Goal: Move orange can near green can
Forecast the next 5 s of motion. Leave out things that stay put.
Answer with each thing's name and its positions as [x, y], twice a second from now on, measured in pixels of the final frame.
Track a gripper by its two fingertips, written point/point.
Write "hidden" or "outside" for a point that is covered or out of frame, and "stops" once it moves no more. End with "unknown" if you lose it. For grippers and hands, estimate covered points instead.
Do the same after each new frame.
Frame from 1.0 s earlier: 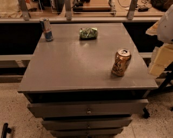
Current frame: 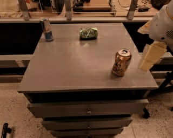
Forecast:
orange soda can: [122, 62] [122, 62] [122, 62] [122, 62] [122, 62] [121, 61] [120, 57] [120, 44] [119, 29] [118, 24] [117, 25]
robot gripper with yellow fingers: [142, 71]/[138, 31] [134, 71]/[133, 34] [129, 72]/[131, 39] [126, 72]/[129, 40] [122, 70]/[125, 44] [120, 65]/[121, 48] [118, 60]/[119, 46] [118, 46]/[119, 32] [117, 32]/[118, 19] [116, 27]/[117, 15] [114, 27]/[115, 16]

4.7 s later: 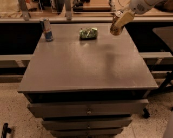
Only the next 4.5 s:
orange soda can: [118, 23] [116, 26] [113, 30] [110, 32] [108, 33] stops
robot gripper with yellow fingers: [115, 25]/[117, 13] [113, 28]/[115, 17] [111, 31]/[113, 21] [107, 33]/[110, 24] [105, 34]/[107, 24] [104, 35]/[107, 24] [105, 37]/[109, 22] [109, 38]/[113, 19] [114, 37]/[118, 15] [118, 37]/[121, 13]

